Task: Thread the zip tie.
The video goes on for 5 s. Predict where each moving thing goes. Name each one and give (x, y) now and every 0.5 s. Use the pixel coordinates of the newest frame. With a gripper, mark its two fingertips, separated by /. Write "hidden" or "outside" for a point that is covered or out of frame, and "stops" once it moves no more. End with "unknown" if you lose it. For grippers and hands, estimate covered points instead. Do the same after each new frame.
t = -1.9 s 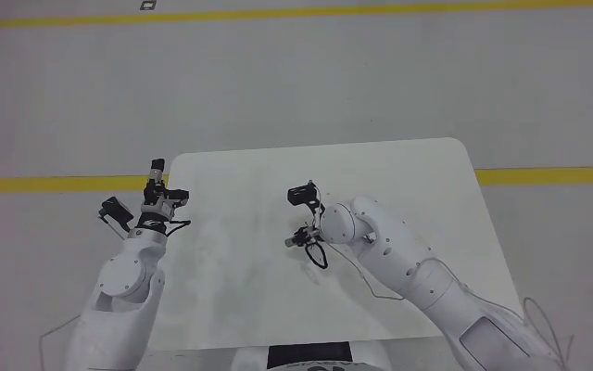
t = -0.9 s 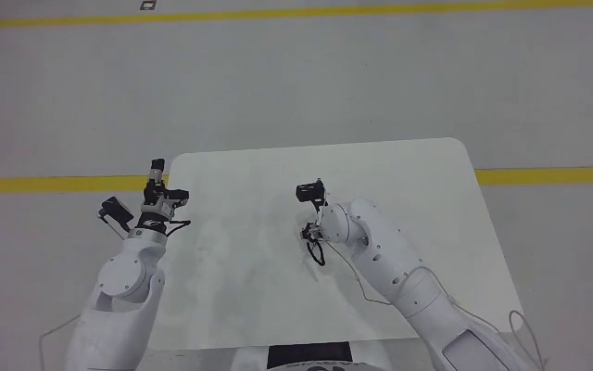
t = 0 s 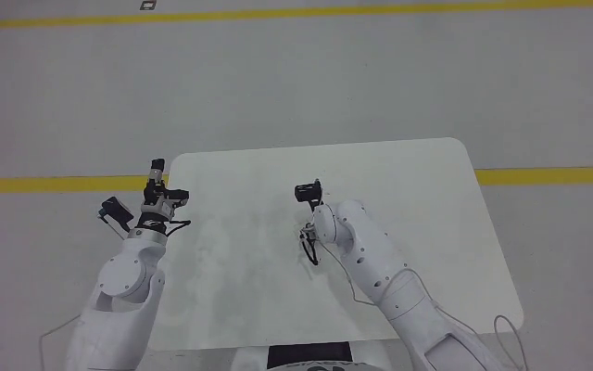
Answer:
robot's right gripper: (301, 236)/(323, 232) (303, 237)/(322, 233) (306, 237)/(318, 235) (309, 238)/(322, 235) (310, 237)/(319, 236) (311, 237)/(314, 236) (311, 237)/(316, 235) (313, 237)/(315, 237) (312, 234)/(313, 234) (308, 229)/(308, 228) (295, 226)/(296, 226)

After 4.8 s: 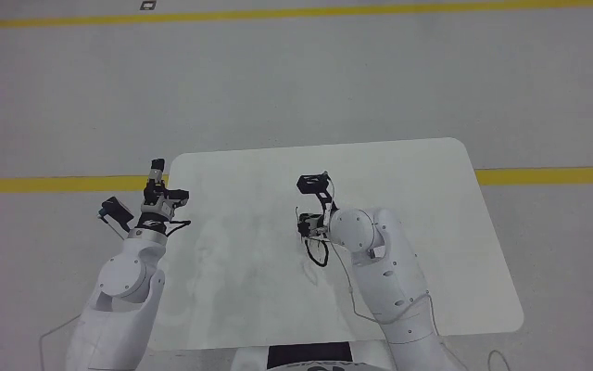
black zip tie: (298, 224) (295, 224) (280, 212) (277, 207) (270, 204) (267, 203) (266, 202) (264, 203) stops
robot's left gripper: (180, 193)/(157, 160) (180, 193)/(158, 160) (180, 193)/(158, 160) (180, 193)/(158, 160) (196, 203)/(172, 171) (208, 205)/(192, 178) (223, 209)/(206, 188) (233, 218)/(222, 201) (245, 226)/(236, 210) (246, 227)/(239, 210) (252, 223)/(249, 216)
robot's right gripper: (298, 226)/(298, 226) (293, 225)/(293, 225) (278, 214)/(278, 214) (276, 209)/(276, 209) (268, 205)/(268, 205) (267, 202)/(267, 202) (265, 202)/(265, 202) (262, 203)/(262, 203) stops

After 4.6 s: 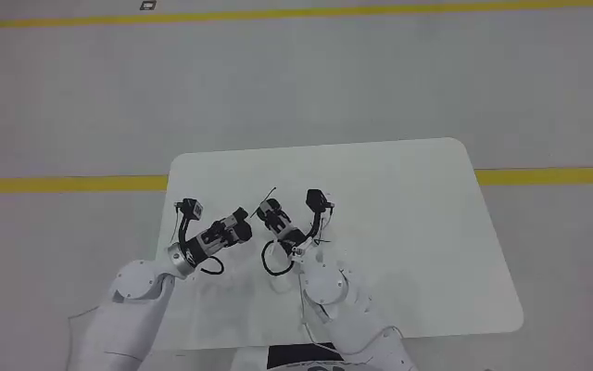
black zip tie: (262, 202) (261, 204) (260, 206) (258, 208) (255, 211) (256, 219) (249, 223) (240, 232) (244, 238) (247, 244) (250, 248)
robot's left gripper: (247, 228)/(241, 212) (252, 224)/(250, 216) (253, 222)/(252, 219) (252, 221)/(252, 221) (249, 222)/(249, 222) (246, 232)/(246, 232) (244, 232)/(244, 232) (228, 249)/(228, 248) (233, 255)/(233, 254) (234, 256)/(234, 256) (237, 259)/(237, 258)
robot's right gripper: (261, 202)/(262, 202) (259, 205)/(259, 206) (258, 207)/(259, 207) (257, 207)/(258, 208) (254, 202)/(266, 211) (254, 206)/(274, 220) (260, 202)/(276, 218) (270, 218)/(272, 240) (270, 224)/(265, 254) (276, 224)/(271, 254) (276, 223)/(272, 253)

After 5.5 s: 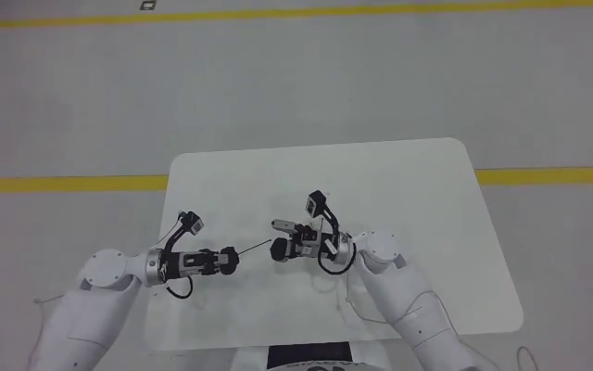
robot's left gripper: (239, 259)/(238, 258) (238, 259)/(238, 258) (238, 259)/(238, 258) (238, 259)/(238, 258) (238, 259)/(238, 258) (238, 259)/(238, 258) (238, 259)/(238, 258) (238, 259)/(238, 258) (239, 262)/(237, 252) (239, 262)/(235, 246) (251, 265)/(237, 245)
robot's right gripper: (275, 221)/(272, 251) (273, 224)/(270, 248) (271, 231)/(269, 245) (269, 233)/(269, 239) (270, 234)/(269, 237) (268, 238)/(268, 239) (268, 237)/(268, 240) (268, 238)/(268, 238) (271, 235)/(271, 235) (269, 233)/(269, 234) (263, 233)/(263, 233)

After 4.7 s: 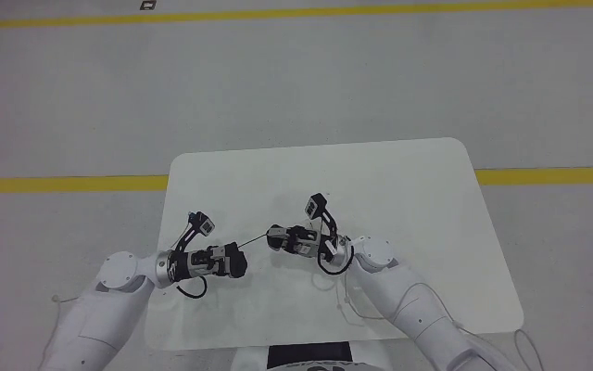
black zip tie: (251, 241) (246, 243) (244, 246) (243, 248) (243, 250) (242, 252) stops
robot's left gripper: (246, 265)/(234, 247) (253, 264)/(238, 244) (253, 263)/(238, 243) (255, 261)/(242, 241) (256, 259)/(247, 243) (258, 255)/(254, 248) (257, 253)/(255, 249) stops
robot's right gripper: (267, 232)/(267, 232) (260, 234)/(260, 235) (258, 238)/(258, 238) (257, 240)/(257, 240) (259, 244)/(259, 244) (258, 248)/(258, 248) (259, 248)/(259, 249) (258, 250)/(258, 251) stops

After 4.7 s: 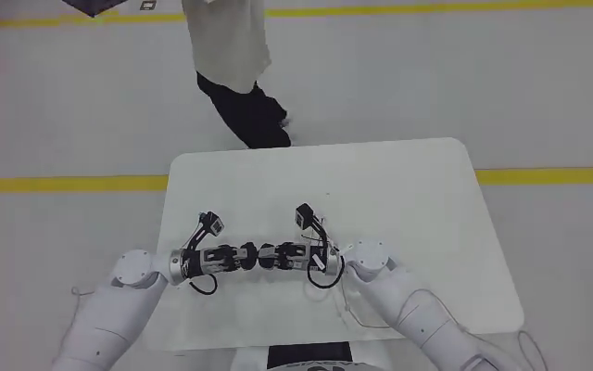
black zip tie: (241, 255) (240, 256) (239, 257) (238, 255) (237, 250) (237, 245) (236, 240) (235, 234) (231, 230) stops
robot's left gripper: (258, 253)/(257, 252) (258, 253)/(258, 253) (257, 255)/(257, 255) (257, 254)/(257, 254) (258, 248)/(258, 248) (252, 239)/(252, 239) (255, 237)/(255, 237) (253, 228)/(253, 228) (248, 224)/(248, 224) stops
robot's right gripper: (257, 254)/(257, 254) (259, 248)/(259, 253) (273, 231)/(273, 256) (275, 230)/(274, 255) (275, 230)/(274, 255) (275, 230)/(274, 255) (275, 230)/(274, 255) (275, 230)/(274, 255) (275, 230)/(274, 255) (270, 230)/(286, 245) (272, 244)/(305, 247)

